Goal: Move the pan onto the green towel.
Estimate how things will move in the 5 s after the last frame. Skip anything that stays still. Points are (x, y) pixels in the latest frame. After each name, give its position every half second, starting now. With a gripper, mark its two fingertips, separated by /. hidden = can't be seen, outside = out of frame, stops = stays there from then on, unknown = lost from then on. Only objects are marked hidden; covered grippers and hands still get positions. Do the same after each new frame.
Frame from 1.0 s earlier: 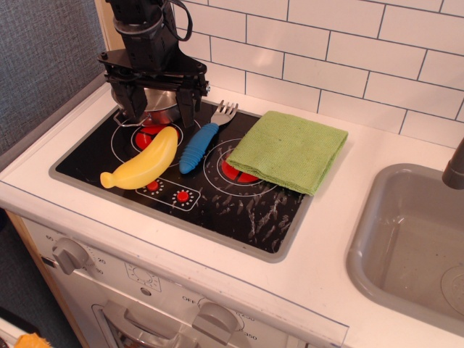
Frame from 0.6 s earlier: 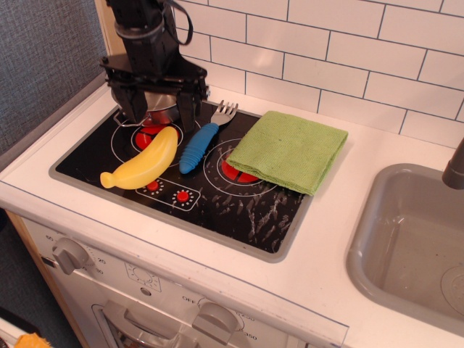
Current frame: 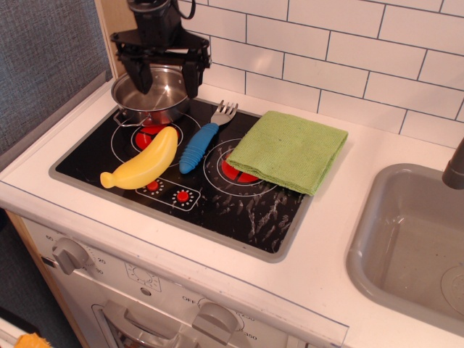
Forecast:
small steel pan: (151, 95) (150, 95) (145, 96) (140, 93) (145, 47) (208, 75) (272, 104) (274, 122) (284, 136) stops
black robot gripper: (145, 92)/(192, 97) (154, 96)/(194, 101) (171, 106)/(188, 113) (169, 94)/(182, 103) (178, 45)/(191, 56) (241, 82)/(255, 92) (305, 118)/(319, 129) (305, 137)/(317, 148) (312, 143)/(327, 154) (266, 123)/(298, 133) (220, 104)/(270, 112)

